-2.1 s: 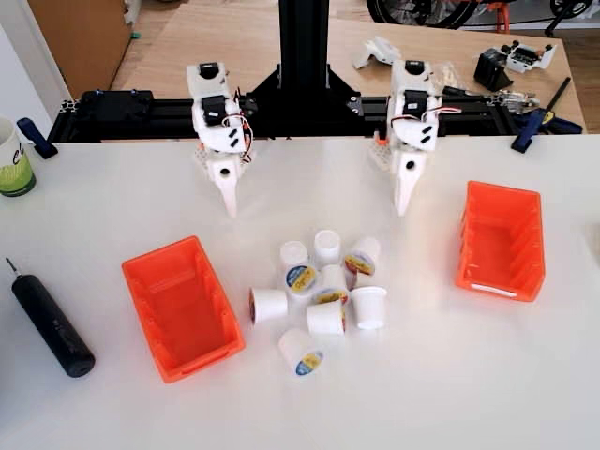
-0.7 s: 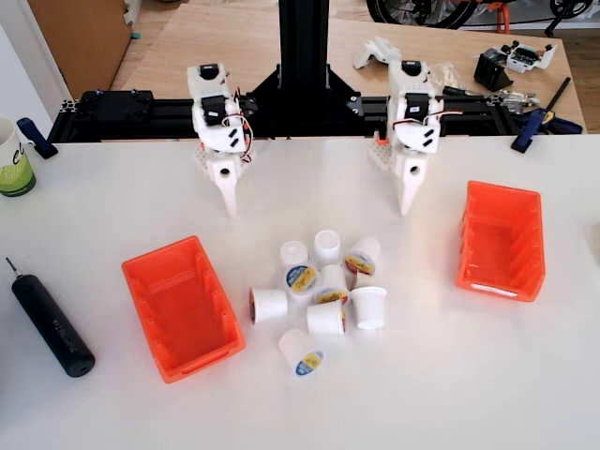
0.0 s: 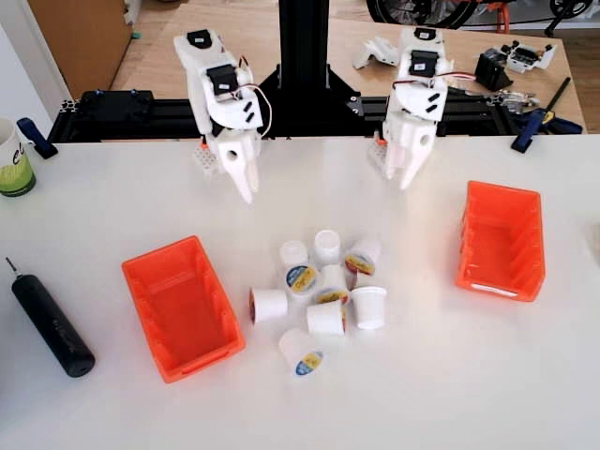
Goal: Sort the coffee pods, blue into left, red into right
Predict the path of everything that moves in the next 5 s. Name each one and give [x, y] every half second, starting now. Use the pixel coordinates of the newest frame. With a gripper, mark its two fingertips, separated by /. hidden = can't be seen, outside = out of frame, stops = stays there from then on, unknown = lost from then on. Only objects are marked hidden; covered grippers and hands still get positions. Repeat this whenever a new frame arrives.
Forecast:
red and yellow lid coffee pod: [363, 256] [363, 256] [364, 257] [366, 253] [385, 243] [480, 217] [506, 230] [493, 263] stops
left gripper: [250, 203]/[256, 192] [257, 215]/[271, 194] [258, 217]/[272, 195] [258, 219]/[272, 195] [258, 220]/[272, 196] [263, 222]/[278, 199] [273, 224]/[289, 201] [267, 246]/[287, 221] [264, 267]/[283, 240] [279, 262]/[295, 229] [287, 269]/[305, 236]
right gripper: [390, 178]/[402, 189] [355, 213]/[389, 239] [348, 240]/[382, 264] [347, 249]/[381, 272] [366, 238]/[403, 259] [459, 217]/[505, 226] [457, 204]/[512, 212] [377, 203]/[431, 223] [333, 204]/[377, 230] [334, 208]/[379, 234] [337, 210]/[383, 236]

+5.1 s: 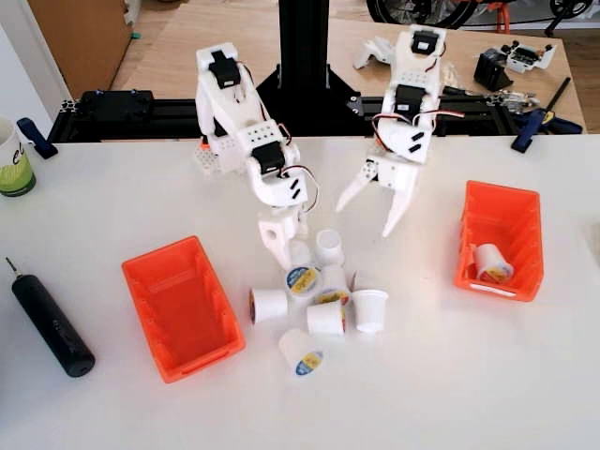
red-brown lid coffee pod: [297, 260] [295, 263] [292, 256] [292, 237] [295, 225] stops
left gripper: [288, 270]/[306, 237] [292, 272]/[308, 248] [300, 258]/[316, 239] [312, 235]/[331, 217] [281, 230]/[303, 202] [263, 216]/[288, 190] [257, 199]/[285, 178] [249, 186]/[277, 165] [244, 180]/[272, 160] stops
right gripper: [337, 210]/[383, 236] [337, 212]/[383, 237] [344, 205]/[389, 230] [356, 194]/[402, 220] [358, 200]/[405, 225] [329, 195]/[373, 222] [296, 179]/[340, 211] [292, 174]/[330, 209] [289, 175]/[324, 209] [282, 190]/[314, 228] [274, 195]/[305, 233]

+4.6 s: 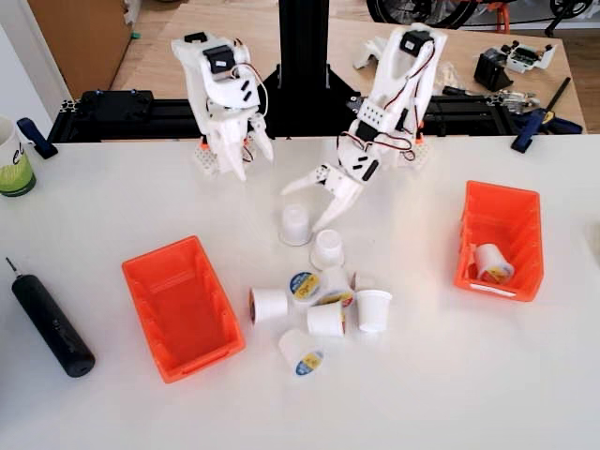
red-brown lid coffee pod: [295, 225] [293, 225] [292, 225] [293, 227] [281, 203] [297, 187] [339, 183] [369, 185] [367, 188] [347, 184] [321, 168]
left gripper: [244, 181]/[272, 160] [244, 182]/[272, 162] [244, 182]/[271, 162] [244, 183]/[270, 162] [243, 183]/[269, 163] [245, 187]/[267, 167] stops
right gripper: [281, 193]/[313, 231] [272, 195]/[304, 234] [267, 201]/[296, 240] [272, 219]/[294, 241] [266, 193]/[282, 213] [296, 174]/[297, 191] [343, 170]/[346, 194] [372, 171]/[383, 202] [370, 176]/[372, 204] [346, 180]/[347, 198] [305, 176]/[330, 178]

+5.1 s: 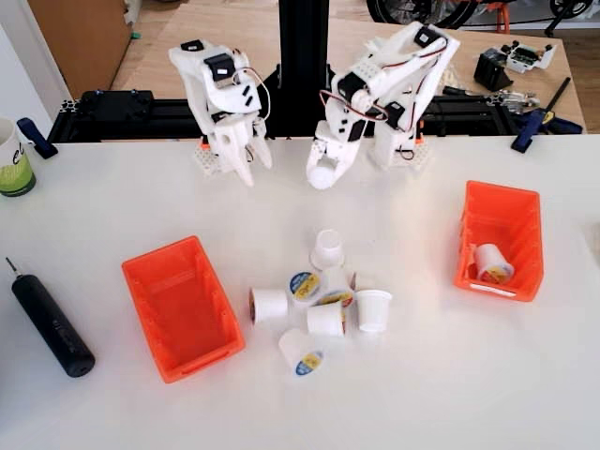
left gripper: [251, 186]/[270, 168] [252, 188]/[273, 170] [252, 188]/[275, 171] [277, 205]/[296, 187] [300, 236]/[322, 206] [314, 254]/[339, 224] [316, 257]/[338, 229] [320, 258]/[340, 233] [323, 250]/[344, 229] [325, 231]/[347, 212] [324, 235]/[350, 213]
right gripper: [308, 179]/[331, 185] [303, 181]/[328, 193] [295, 185]/[331, 203] [354, 173]/[385, 190] [382, 173]/[410, 187] [382, 175]/[410, 188] [382, 178]/[410, 191] [382, 180]/[409, 193] [382, 183]/[409, 195] stops

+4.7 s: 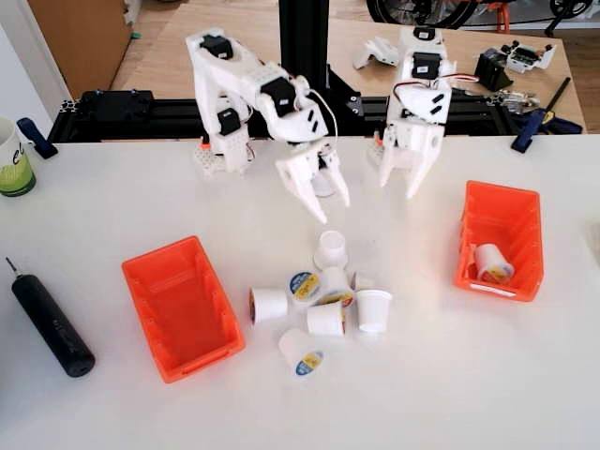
blue and yellow lid coffee pod: [331, 251] [331, 251] [331, 251] [330, 251] [328, 253] [305, 230] [301, 225] stops
left gripper: [325, 223]/[348, 205] [324, 242]/[351, 219] [321, 256]/[351, 229] [319, 259]/[347, 235] [320, 263]/[345, 244] [319, 262]/[339, 250] [304, 247]/[334, 223] [282, 231]/[318, 206] [278, 215]/[315, 193] [282, 206]/[318, 184] [285, 221]/[321, 199]
right gripper: [382, 186]/[409, 198] [381, 188]/[408, 200] [380, 190]/[407, 202] [379, 192]/[405, 204] [379, 194]/[404, 205] [378, 194]/[404, 206] [376, 196]/[401, 207] stops

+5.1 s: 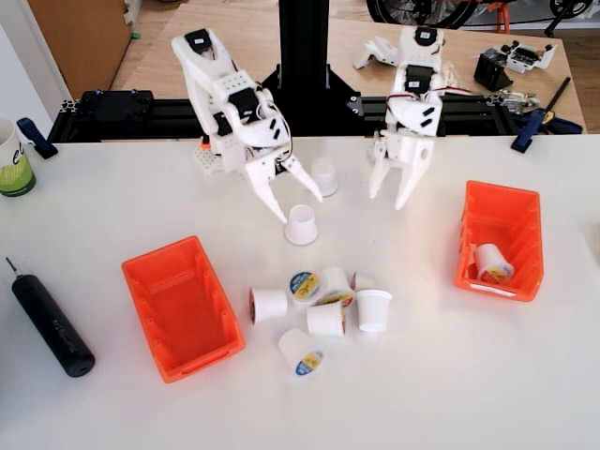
blue and yellow lid coffee pod: [301, 225] [301, 225] [300, 226] [298, 227] [298, 228] [319, 216] [328, 187] [328, 163] [318, 192] [283, 260] [217, 281]
left gripper: [286, 223]/[322, 201] [287, 229]/[321, 208] [287, 232]/[318, 213] [286, 232]/[314, 217] [288, 232]/[313, 218] [306, 221]/[332, 204] [312, 194]/[327, 173] [309, 171]/[316, 149] [300, 194]/[306, 177] [266, 254]/[274, 245] [191, 278]/[223, 273]
right gripper: [371, 198]/[397, 209] [371, 199]/[396, 210] [370, 200]/[395, 211] [370, 200]/[395, 211] [370, 200]/[395, 211] [370, 200]/[395, 211] [369, 204]/[393, 215] [367, 207]/[390, 218] [362, 206]/[383, 218] [351, 203]/[372, 217] [339, 203]/[361, 218]

